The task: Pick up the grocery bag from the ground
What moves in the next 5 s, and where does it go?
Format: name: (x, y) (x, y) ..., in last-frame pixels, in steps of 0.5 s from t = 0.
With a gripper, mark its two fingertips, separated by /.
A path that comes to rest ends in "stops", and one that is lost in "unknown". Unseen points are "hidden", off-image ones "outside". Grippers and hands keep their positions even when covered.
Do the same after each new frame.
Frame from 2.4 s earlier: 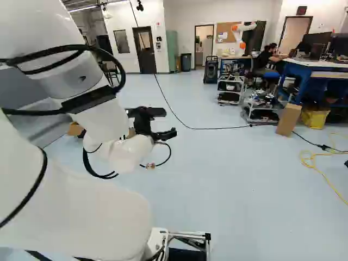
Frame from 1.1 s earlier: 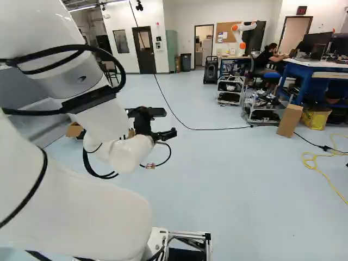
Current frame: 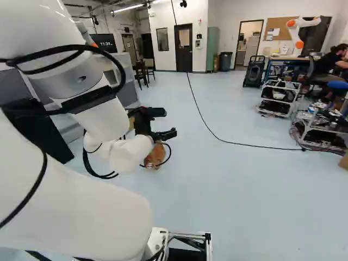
brown paper grocery bag: (154, 156) (167, 160) (172, 173) (170, 186) stops
black two-finger gripper: (143, 130)/(176, 131) (143, 130)/(176, 131) (143, 130)/(176, 131) (143, 129)/(176, 130) (145, 128)/(177, 129) (149, 127)/(178, 128) (153, 128)/(179, 129) (156, 138)/(180, 138) (158, 148)/(180, 148) (161, 157)/(181, 156) (163, 162)/(182, 161)

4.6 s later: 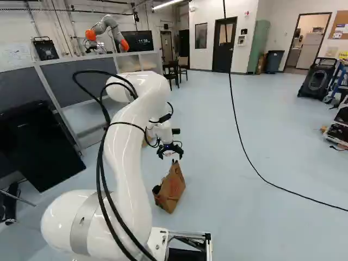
brown paper grocery bag: (170, 189) (170, 189) (170, 189) (170, 189) (170, 190) (171, 191) (170, 189) (169, 186) (167, 183) (166, 179) (165, 174)
black two-finger gripper: (162, 158)/(181, 158) (164, 163)/(182, 162) (165, 168)/(182, 167) (166, 173)/(182, 172) (170, 174)/(178, 174) (172, 175)/(175, 174) (172, 173)/(175, 172) (171, 169)/(174, 168) (170, 165)/(173, 165) (169, 161)/(172, 160) (168, 155)/(171, 155)

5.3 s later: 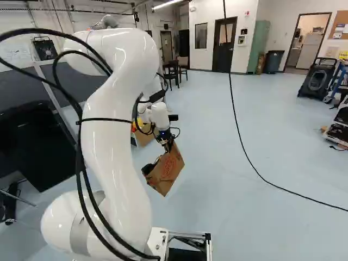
brown paper grocery bag: (164, 170) (162, 163) (162, 159) (161, 157) (161, 155) (160, 152) (159, 148) (161, 147) stops
black two-finger gripper: (167, 152)/(170, 151) (166, 145)/(169, 144) (165, 140)/(168, 140) (164, 139)/(168, 138) (164, 137)/(167, 137) (163, 135)/(167, 134) (163, 132)/(166, 132) (162, 131)/(165, 131) stops

